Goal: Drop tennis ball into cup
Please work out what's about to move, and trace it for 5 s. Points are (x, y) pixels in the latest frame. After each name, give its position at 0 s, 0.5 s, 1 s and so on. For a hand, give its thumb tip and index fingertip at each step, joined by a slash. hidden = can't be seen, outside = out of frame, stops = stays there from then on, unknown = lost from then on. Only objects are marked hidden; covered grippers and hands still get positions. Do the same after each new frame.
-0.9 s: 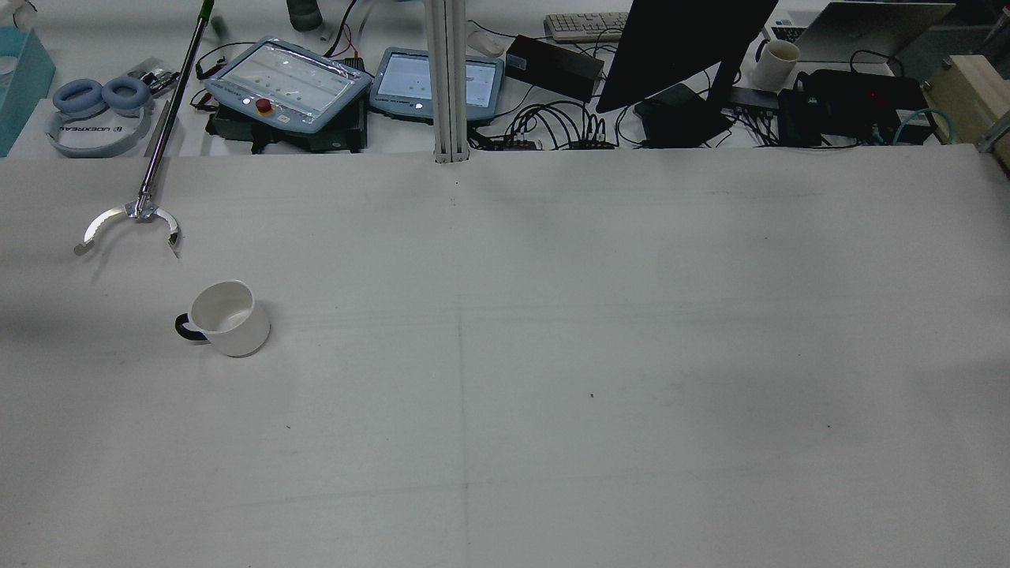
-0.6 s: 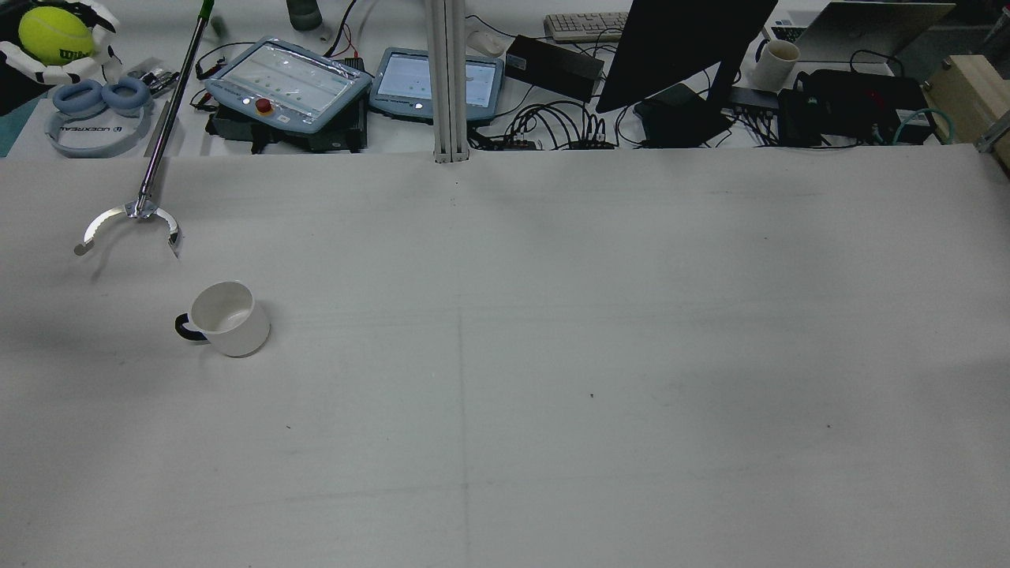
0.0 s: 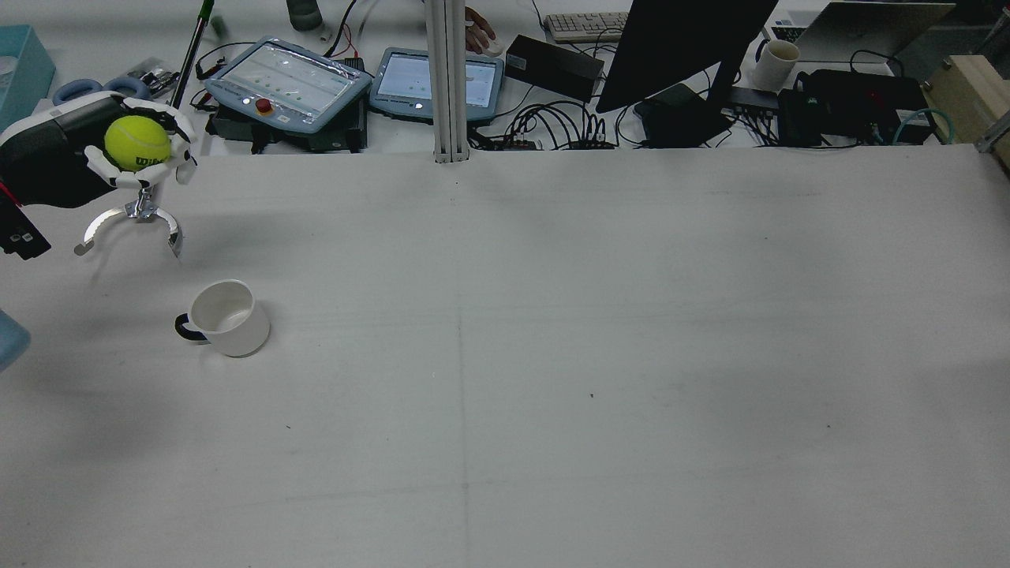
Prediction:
yellow tennis ball: (137, 144) (184, 191) (195, 216) (206, 241) (203, 260) (187, 273) (170, 287) (172, 284) (170, 276) (170, 275) (167, 268)
five-fingered robot hand: (167, 169)/(189, 139) (211, 218)/(240, 189) (219, 243)/(264, 204) (228, 268)/(287, 220) (223, 286)/(289, 229) (207, 299)/(272, 231) (191, 312)/(256, 234) (190, 307)/(252, 230) (182, 289)/(249, 225) (182, 288)/(249, 222) (180, 281)/(246, 213)

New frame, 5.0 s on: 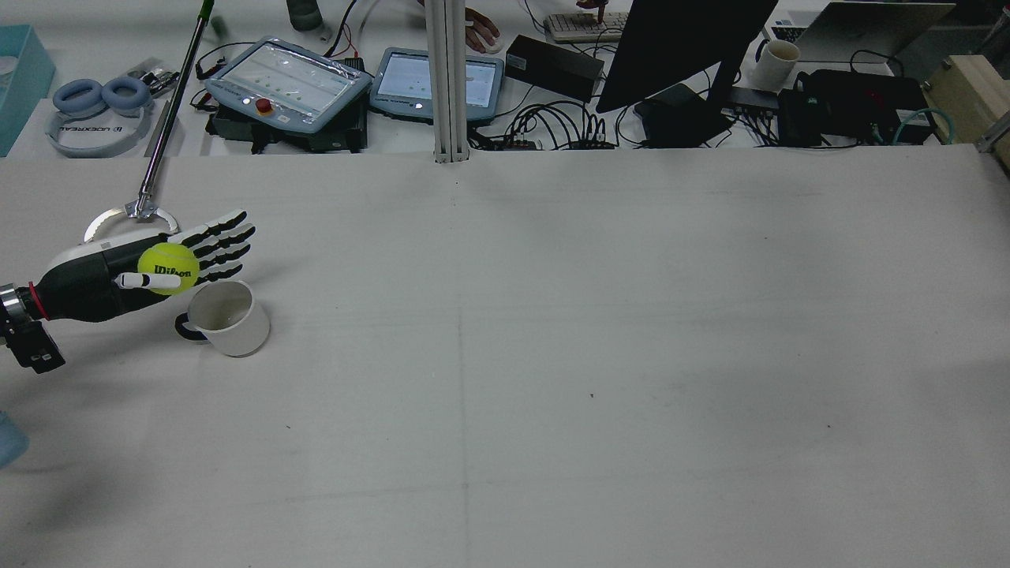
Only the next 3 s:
yellow tennis ball: (167, 268) (166, 264) (169, 260) (176, 255) (189, 262) (214, 300) (227, 320)
five-fingered robot hand: (180, 281)/(246, 213) (178, 277)/(244, 209) (180, 272)/(245, 208) (188, 264)/(251, 211) (179, 250)/(242, 199) (132, 223)/(200, 153) (106, 208)/(177, 128)

